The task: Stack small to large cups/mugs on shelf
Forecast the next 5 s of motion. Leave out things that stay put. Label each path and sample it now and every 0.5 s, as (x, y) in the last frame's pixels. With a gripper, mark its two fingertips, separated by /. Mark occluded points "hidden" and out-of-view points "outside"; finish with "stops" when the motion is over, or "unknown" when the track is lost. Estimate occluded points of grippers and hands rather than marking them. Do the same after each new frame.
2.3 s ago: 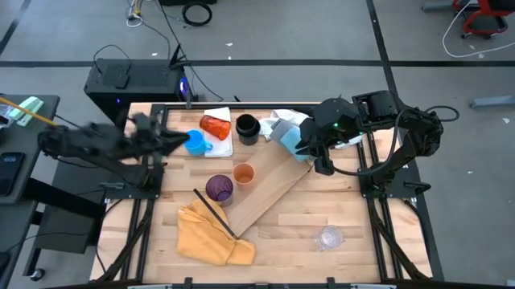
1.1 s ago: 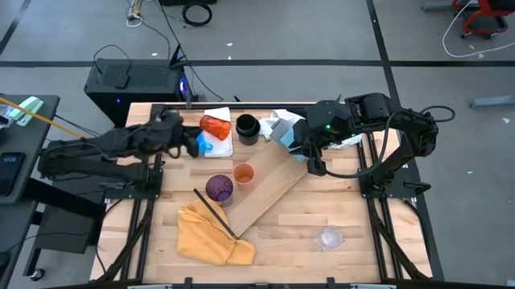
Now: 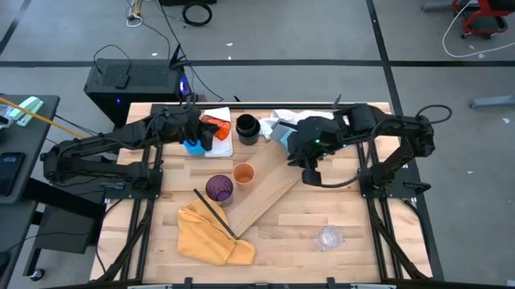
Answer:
robot's left gripper: (218, 125)/(220, 128) (212, 120)/(215, 121) (210, 120)/(212, 122) (222, 123)/(225, 124) (227, 121)/(230, 124) (219, 125)/(226, 131) stops
robot's right gripper: (289, 165)/(288, 160) (269, 158)/(269, 153) (256, 156)/(256, 151) (251, 154)/(251, 150) stops

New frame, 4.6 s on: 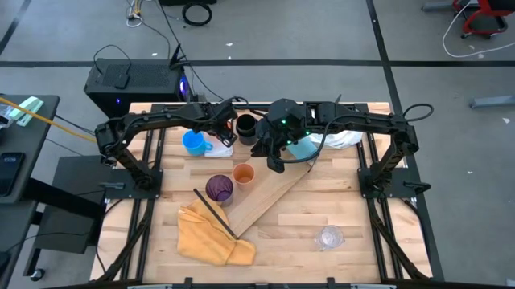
blue plastic mug: (196, 143) (196, 143) (196, 143) (196, 143) (196, 143) (196, 143) (199, 140) (209, 132) (218, 125) (239, 133) (260, 154)
robot's left gripper: (219, 126)/(226, 132) (220, 126)/(226, 132) (211, 135)/(217, 141) (207, 126)/(212, 132) (194, 141)/(199, 147) (198, 147)/(203, 152) (202, 147)/(202, 147) (197, 147)/(197, 148) (212, 127)/(212, 128) (240, 138)/(240, 138) (256, 159)/(256, 159)
robot's right gripper: (252, 156)/(251, 152) (252, 156)/(251, 152) (253, 157)/(253, 152) (253, 157)/(253, 153) (254, 157)/(254, 153) (254, 157)/(254, 153) (254, 157)/(254, 153) (254, 157)/(254, 153) (262, 159)/(262, 155) (290, 155)/(289, 151) (296, 152)/(296, 147)

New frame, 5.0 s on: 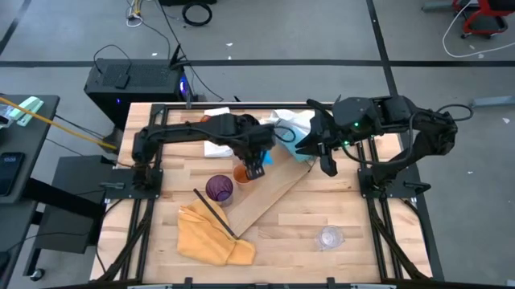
blue plastic mug: (260, 154) (263, 162) (264, 165) (262, 164) stops
robot's left gripper: (256, 159)/(256, 159) (261, 165)/(261, 165) (262, 168)/(262, 168) (262, 170)/(262, 170) (261, 169)/(261, 171) (261, 169)/(261, 172) (262, 167)/(263, 172) (274, 157)/(275, 163) (278, 128)/(279, 135) (269, 119)/(271, 127) (269, 120)/(270, 127)
robot's right gripper: (296, 152)/(296, 147) (295, 153)/(295, 147) (295, 153)/(295, 147) (295, 153)/(295, 148) (296, 153)/(295, 148) (297, 153)/(296, 148) (297, 153)/(297, 148) (307, 162)/(306, 157) (325, 217)/(324, 212) (327, 240)/(326, 235) (319, 239)/(318, 235)

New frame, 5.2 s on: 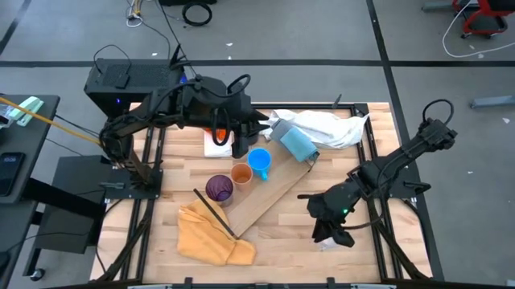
robot's left gripper: (268, 120)/(269, 127) (258, 111)/(259, 119) (185, 80)/(186, 87) (175, 108)/(175, 113) (195, 121)/(195, 125) (187, 105)/(188, 109) (189, 108)/(189, 112) (190, 112)/(191, 117) stops
robot's right gripper: (316, 243)/(314, 239) (314, 212)/(313, 209) (327, 185)/(326, 183) (325, 182)/(324, 180) (339, 208)/(338, 206) (356, 224)/(353, 221) (329, 225)/(324, 218) (330, 231)/(325, 223) (327, 235)/(322, 228) (324, 233)/(322, 230) (325, 232)/(325, 232)

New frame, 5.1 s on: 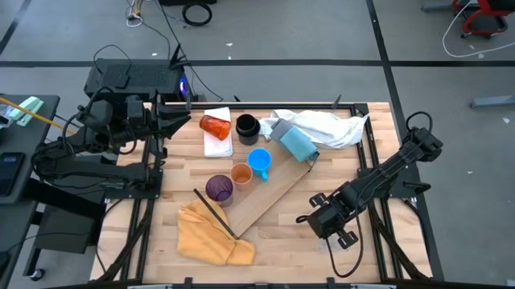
clear plastic cup: (329, 238) (321, 220) (310, 197) (294, 172) (288, 165) (286, 161) (283, 158) (281, 156) stops
robot's right gripper: (327, 231)/(327, 231) (329, 226)/(329, 226) (306, 181)/(306, 181) (299, 161)/(299, 161) (294, 161)/(294, 161) (293, 154)/(293, 154) (291, 147)/(291, 147) (287, 151)/(287, 151) (287, 146)/(287, 146) (286, 145)/(286, 145) (283, 148)/(285, 146)

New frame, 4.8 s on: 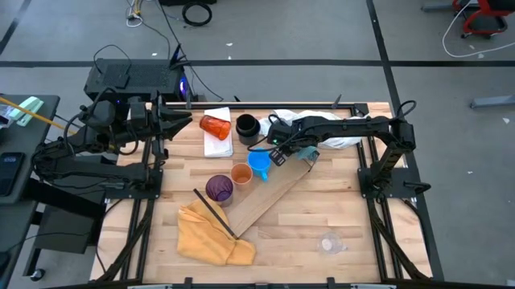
robot's right gripper: (283, 147)/(285, 146) (283, 147)/(285, 145) (282, 146)/(284, 144) (279, 146)/(282, 144) (303, 196)/(304, 192) (331, 237)/(333, 232) (337, 243)/(341, 237) (333, 239)/(337, 234) (331, 239)/(335, 235) (341, 233)/(346, 228) (337, 237)/(343, 232)

